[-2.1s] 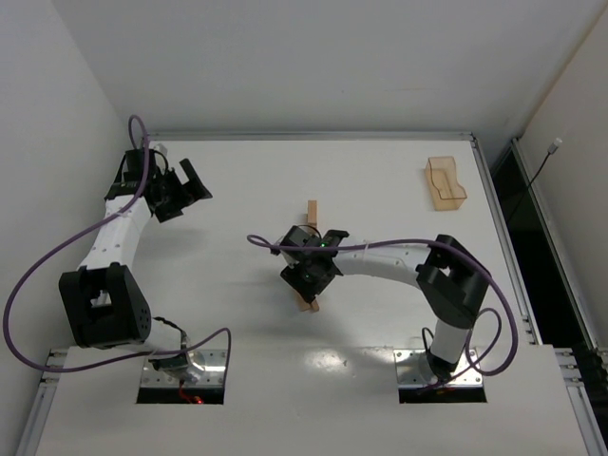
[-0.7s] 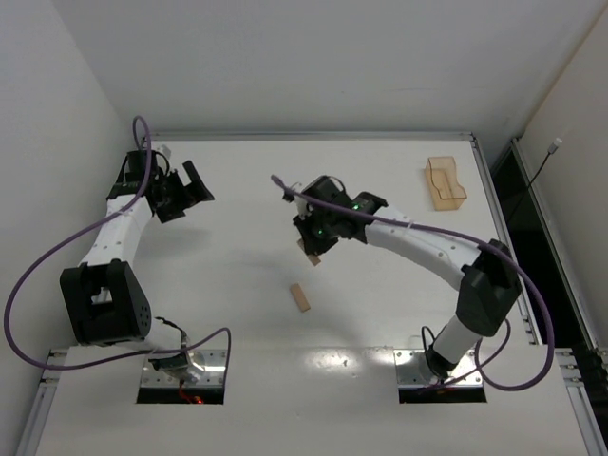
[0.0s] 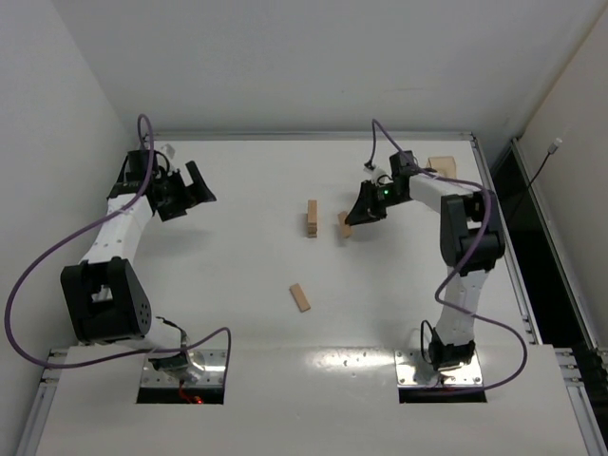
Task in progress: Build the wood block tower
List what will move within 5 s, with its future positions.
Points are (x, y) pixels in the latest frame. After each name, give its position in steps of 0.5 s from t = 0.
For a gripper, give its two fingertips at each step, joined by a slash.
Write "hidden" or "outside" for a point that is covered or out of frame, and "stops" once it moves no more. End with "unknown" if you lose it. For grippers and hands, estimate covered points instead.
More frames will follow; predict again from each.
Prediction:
wooden block: (345, 224) (352, 222) (357, 221) (357, 220) (357, 220) (357, 220) (357, 220) (358, 221) (350, 215) (337, 202) (323, 202)
robot's left gripper: (190, 210)/(216, 198) (191, 212)/(217, 200) (192, 212)/(217, 200) (188, 212)/(214, 199) (185, 213)/(211, 200) (185, 213)/(211, 200) (185, 215)/(212, 201) (186, 215)/(212, 202) (186, 216)/(212, 203) (185, 218)/(211, 204) (185, 222)/(212, 208)
robot's right gripper: (347, 222)/(347, 223) (348, 217)/(348, 217) (358, 216)/(365, 220) (356, 216)/(366, 215) (358, 220)/(371, 218) (353, 227)/(365, 226) (352, 229)/(360, 228) (355, 229)/(360, 229) (350, 219)/(356, 219) (334, 206)/(339, 206) (320, 211)/(326, 211)

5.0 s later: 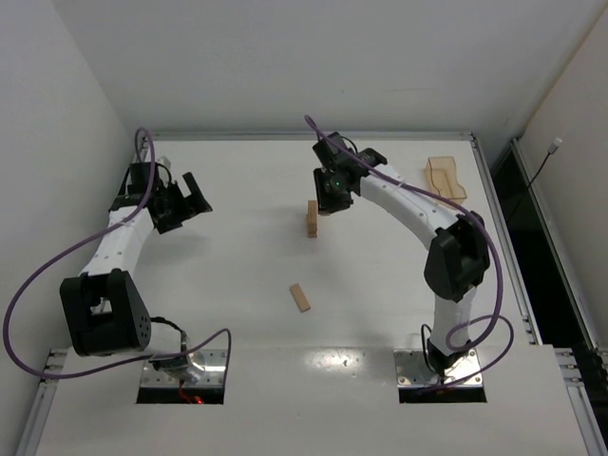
wooden block: (323, 201) (319, 210) (312, 208) (311, 206) (312, 206) (312, 207) (313, 207) hidden hidden (313, 207) (313, 207)
robot's right gripper: (321, 211)/(327, 211) (316, 220)/(322, 220) (308, 217)/(313, 217) (306, 216)/(311, 216) (307, 216)/(313, 216) (308, 217)/(313, 217) (304, 218)/(318, 217) (305, 227)/(321, 224) (302, 279)/(309, 270) (285, 309)/(291, 300) (289, 299)/(297, 289)

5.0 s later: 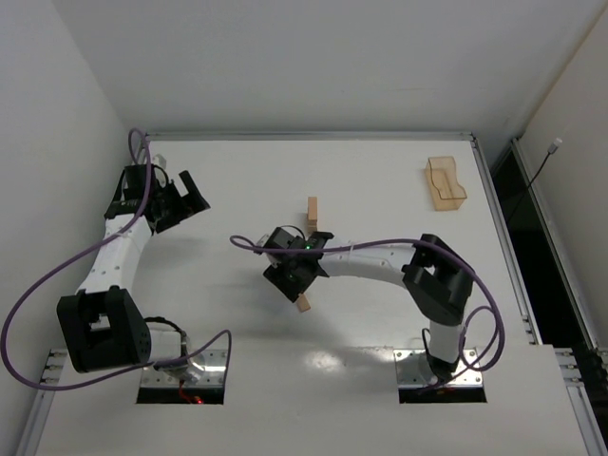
wooden block: (300, 297) (300, 297) (301, 298) (291, 254) (301, 218) (312, 196) (312, 196) (313, 198) (314, 202) stops
robot's right gripper: (290, 298)/(298, 288) (294, 303)/(302, 295) (299, 302)/(300, 300) (284, 264)/(288, 262) (300, 213)/(305, 211) (308, 205)/(313, 204) (307, 198)/(312, 198) (309, 199)/(313, 198) (311, 205)/(315, 204) (311, 207)/(315, 207) (306, 209)/(319, 207)

